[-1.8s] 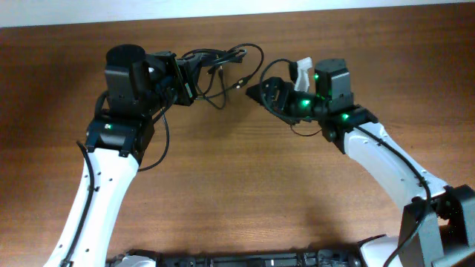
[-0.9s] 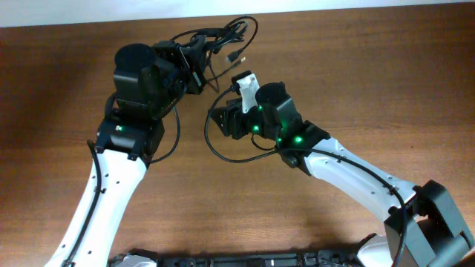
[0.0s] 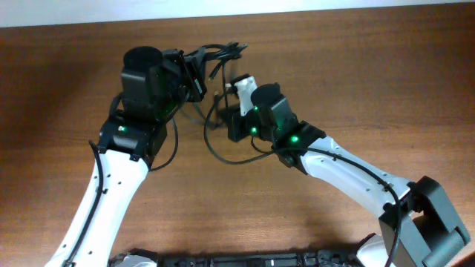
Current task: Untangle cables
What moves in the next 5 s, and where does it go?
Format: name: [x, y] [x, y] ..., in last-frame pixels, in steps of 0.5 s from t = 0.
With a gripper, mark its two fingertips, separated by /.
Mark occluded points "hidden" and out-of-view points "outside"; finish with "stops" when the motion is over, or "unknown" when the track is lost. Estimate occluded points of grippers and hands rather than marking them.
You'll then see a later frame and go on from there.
black cable: [214, 70] [169, 83] [191, 85] [202, 88] [199, 91] [210, 101] [221, 111] [232, 122] [215, 125] stops
black cable: [215, 74] [172, 89] [193, 89] [204, 92] [200, 94] [212, 102] [223, 110] [232, 119] [214, 130] [211, 136] [211, 136]
black cable: [214, 86] [177, 93] [197, 96] [211, 104] [212, 106] [219, 112] [226, 117] [242, 125] [226, 126] [226, 131] [226, 131]
robot's left gripper: [204, 53]/[203, 52] [146, 71]/[145, 70] [179, 75]/[179, 74] [172, 76]/[172, 75] [193, 74]/[193, 73] [213, 72]/[214, 72] [206, 105]/[206, 105] [217, 125]/[218, 124] [188, 137]/[202, 130] [180, 148]/[211, 132] [168, 155]/[198, 138]
robot's right gripper: [219, 111]/[219, 111] [263, 134]/[267, 133] [211, 111]/[232, 91] [249, 113]/[249, 113] [256, 105]/[280, 95] [279, 109]/[304, 101] [251, 132]/[266, 112] [286, 84]/[318, 84] [269, 112]/[299, 107] [269, 115]/[300, 110] [270, 116]/[300, 111]

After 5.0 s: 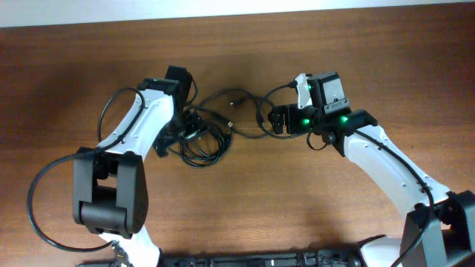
black cable: [215, 128] [213, 128] [206, 129] [210, 120] [215, 112] [220, 114] [225, 118] [228, 122] [226, 122] [215, 103] [153, 58]
black cable: [211, 136] [210, 136] [200, 138] [209, 124] [217, 110] [229, 111] [242, 114] [252, 117] [252, 117] [244, 114] [241, 113]
black cable: [226, 131] [226, 131] [221, 131] [222, 123] [223, 114] [238, 117] [258, 123] [273, 128] [273, 128] [269, 126] [265, 128]
robot's left gripper: [168, 155]/[198, 138] [183, 151]/[190, 146] [156, 156]/[172, 146] [164, 157]/[164, 157] [188, 132]/[188, 132] [188, 122]/[188, 122] [175, 125]/[205, 109] [191, 168]/[211, 138] [209, 190]/[213, 157] [190, 128]/[190, 128] [157, 53]/[157, 53]
robot's right gripper: [270, 116]/[300, 111] [270, 117]/[300, 112] [270, 117]/[300, 112] [270, 117]/[301, 112] [211, 139]/[238, 129] [293, 106]/[293, 106] [316, 109]/[341, 119] [303, 111]/[331, 118] [303, 110]/[331, 117] [303, 112]/[331, 119] [243, 103]/[256, 108]

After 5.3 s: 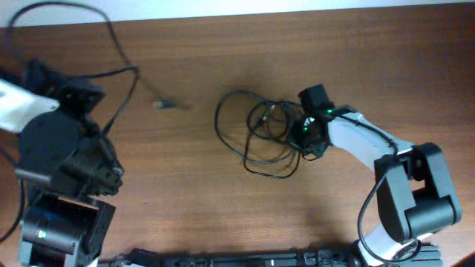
black cable: [89, 59] [43, 72] [32, 81] [38, 88] stops
black cable: [256, 125] [260, 123] [261, 123] [261, 123] [261, 123] [261, 123] [261, 123] [263, 123] [256, 115] [244, 105] [236, 100]
black cable: [274, 137] [283, 138] [287, 137] [287, 137] [287, 137] [288, 138] [288, 139] [288, 139] [281, 147] [280, 145] [276, 148]
robot's left gripper: [40, 63]/[40, 63] outside outside [5, 122]/[24, 95] [46, 12]/outside outside [152, 77]/[181, 54] [223, 157]/[250, 144] [225, 118]/[225, 118] [199, 95]/[199, 95] [199, 97]/[199, 97]
robot's right gripper: [293, 146]/[293, 146] [291, 137]/[307, 146] [285, 131]/[312, 147] [285, 131]/[312, 147] [285, 131]/[312, 147] [327, 115]/[362, 126] [354, 130]/[394, 147] [353, 123]/[391, 144] [308, 128]/[343, 142] [296, 164]/[334, 177] [272, 191]/[280, 198]

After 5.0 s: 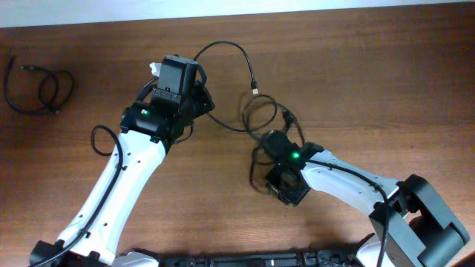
black cable: [236, 100] [130, 74] [130, 82] [114, 65] [110, 59] [114, 63] stops
black cable: [276, 148] [327, 139] [333, 138] [335, 138] [335, 138] [335, 138] [335, 138] [330, 131] [330, 125] [326, 124] [279, 121]
robot's left gripper: [199, 97]/[199, 97] [102, 85]/[102, 85] [94, 99]/[94, 99] [54, 5]/[54, 5] [81, 86]/[106, 63] [87, 111]/[124, 88] [106, 152]/[144, 136] [106, 152]/[144, 137] [108, 150]/[145, 133] [108, 146]/[145, 130] [117, 143]/[153, 128]
robot's right gripper: [272, 191]/[280, 198] [369, 174]/[369, 174] [374, 114]/[400, 142] [361, 125]/[399, 143] [358, 121]/[394, 142] [388, 137]/[426, 164] [304, 102]/[322, 124] [263, 122]/[263, 122] [291, 86]/[315, 101] [273, 112]/[273, 112] [268, 85]/[295, 86]

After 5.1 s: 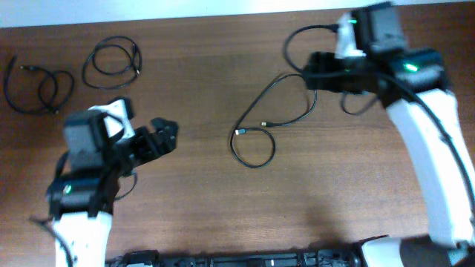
black cable: [270, 121] [270, 121] [228, 108] [118, 120] [60, 142] [33, 174] [39, 173] stops
robot's left gripper: [140, 141]/[172, 127] [223, 155]/[241, 150] [213, 145]/[213, 145] [52, 142]/[52, 142] [49, 171]/[49, 171] [28, 196]/[28, 196] [46, 182]/[32, 147] [89, 101]/[125, 79] [99, 189]/[141, 172] [110, 236]/[154, 227] [98, 234]/[147, 231]
robot's right gripper: [298, 75]/[327, 78] [333, 82]/[365, 88] [340, 92]/[373, 97] [340, 88]/[372, 95] [340, 89]/[372, 95] [340, 89]/[372, 95] [340, 88]/[372, 95] [345, 90]/[377, 97] [337, 87]/[381, 97] stops

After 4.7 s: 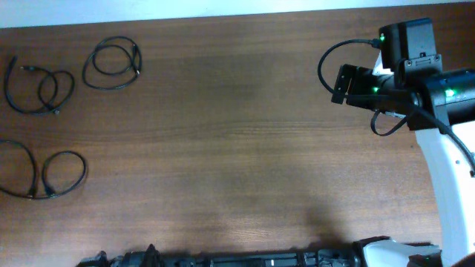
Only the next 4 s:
robot's left gripper: [107, 249]/[152, 243] [111, 185]/[155, 183] [127, 156]/[166, 154] [131, 155]/[171, 157] stops
robot's right gripper: [337, 86]/[381, 96] [337, 86]/[381, 96] [337, 86]/[381, 96] [337, 86]/[381, 96] [337, 86]/[381, 96] [346, 77]/[392, 86] [373, 124]/[412, 130] [355, 141]/[391, 147] [351, 143]/[390, 145]

